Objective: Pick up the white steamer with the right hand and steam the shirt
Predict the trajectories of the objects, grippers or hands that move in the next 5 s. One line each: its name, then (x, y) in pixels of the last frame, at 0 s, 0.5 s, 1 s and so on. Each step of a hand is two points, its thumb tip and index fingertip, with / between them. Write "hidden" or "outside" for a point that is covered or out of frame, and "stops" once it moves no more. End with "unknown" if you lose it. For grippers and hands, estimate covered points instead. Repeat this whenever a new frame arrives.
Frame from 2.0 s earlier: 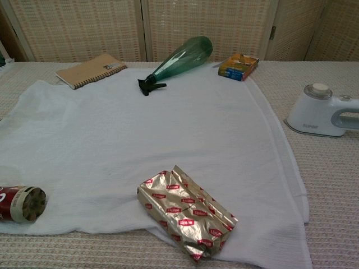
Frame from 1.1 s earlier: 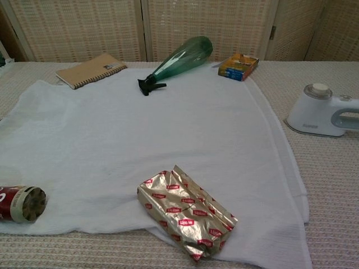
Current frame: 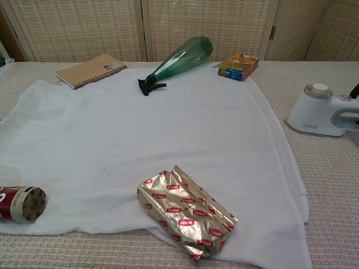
white handheld steamer: (326, 112) (326, 113) (325, 113) (316, 105) (290, 76) (255, 89) (218, 109) (211, 122) (245, 114) (223, 105) (199, 130)
left robot hand: outside outside outside outside (47, 102)/(65, 81) (93, 136)/(110, 115) (104, 157)/(121, 133) (107, 162)/(125, 137) (106, 161)/(124, 135) stops
right robot hand: (356, 122)/(351, 98) (349, 115)/(351, 98) (341, 119)/(343, 100) (330, 110)/(331, 87) (304, 82)/(305, 57) (264, 92)/(264, 68) (226, 110)/(224, 88) (217, 124)/(213, 102) (251, 116)/(247, 96) (229, 106)/(225, 85) (206, 131)/(200, 110)

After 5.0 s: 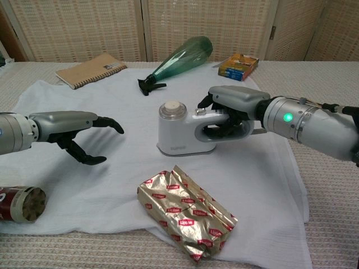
white handheld steamer: (197, 129) (226, 150) (255, 138) (222, 119) (227, 108) (243, 98) (217, 93) (225, 92) (263, 83) (221, 92) (210, 100)
left robot hand: (105, 159)/(123, 133) (107, 160)/(125, 135) (110, 158)/(127, 133) stops
right robot hand: (204, 129)/(199, 108) (235, 152)/(227, 129) (264, 140)/(255, 116) (228, 119)/(222, 97) (232, 110)/(228, 90) (248, 100)/(246, 81) (222, 94)/(220, 76) (230, 93)/(228, 75) (268, 85)/(269, 67) (227, 95)/(227, 75) (216, 102)/(215, 83)

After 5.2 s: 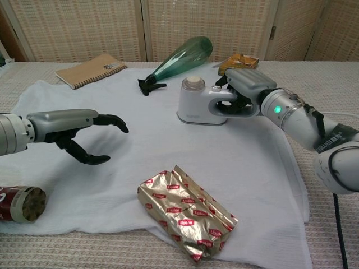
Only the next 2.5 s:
white handheld steamer: (211, 103) (257, 95) (299, 83) (320, 103) (321, 109) (321, 109)
left robot hand: (109, 158)/(128, 132) (112, 157)/(131, 132) (107, 140)/(124, 113) (80, 121)/(95, 92) (63, 113)/(75, 82) outside
right robot hand: (217, 104)/(216, 86) (262, 97)/(261, 79) (302, 87)/(305, 67) (334, 108)/(336, 75) (338, 116)/(337, 64) outside

